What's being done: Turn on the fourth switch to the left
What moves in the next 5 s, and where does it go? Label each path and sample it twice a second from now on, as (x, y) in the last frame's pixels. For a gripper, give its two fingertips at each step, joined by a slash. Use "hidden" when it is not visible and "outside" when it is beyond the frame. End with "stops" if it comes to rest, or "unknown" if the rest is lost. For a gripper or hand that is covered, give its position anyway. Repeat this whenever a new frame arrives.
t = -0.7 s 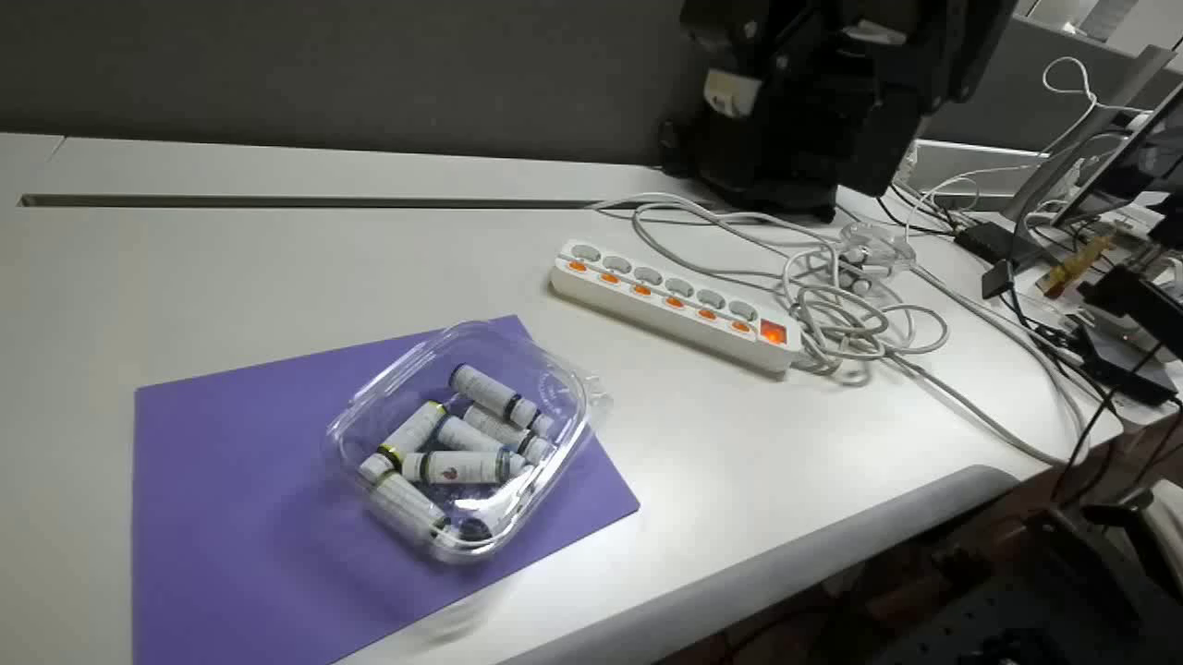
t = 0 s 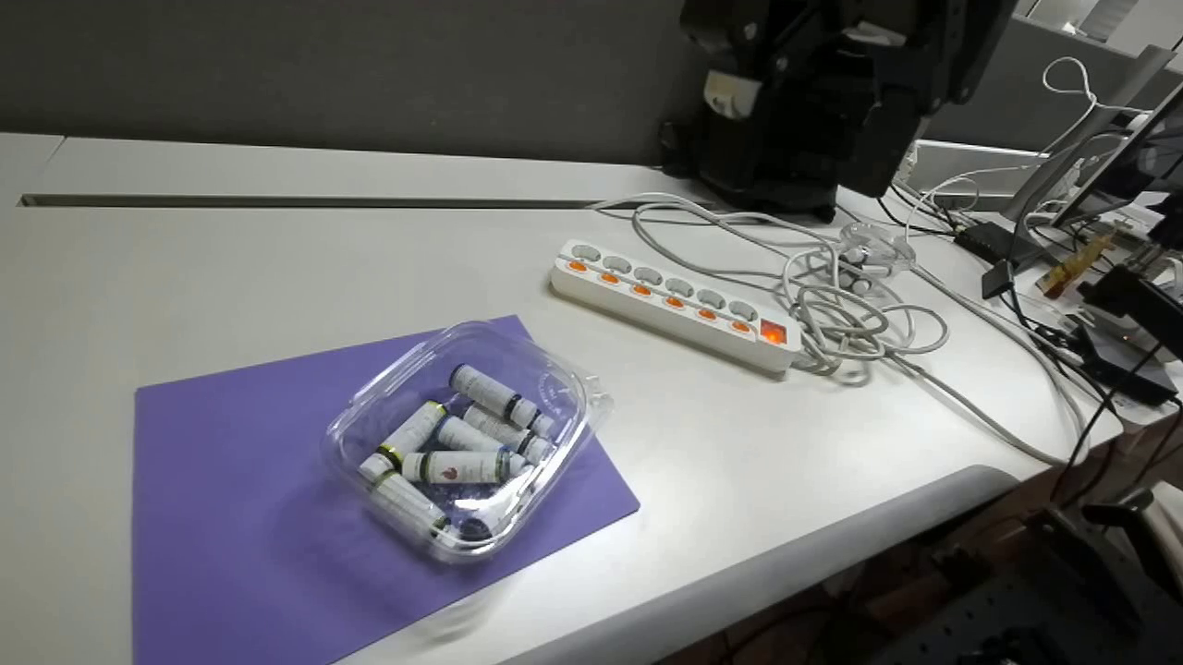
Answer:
black two-finger gripper: (723, 168)/(863, 190) (711, 192)/(822, 210) (699, 215)/(781, 230) (693, 235)/(745, 246) (699, 248)/(716, 252) (703, 261)/(710, 263) (694, 275)/(701, 277) (673, 284)/(681, 286) (664, 293)/(672, 295) stops

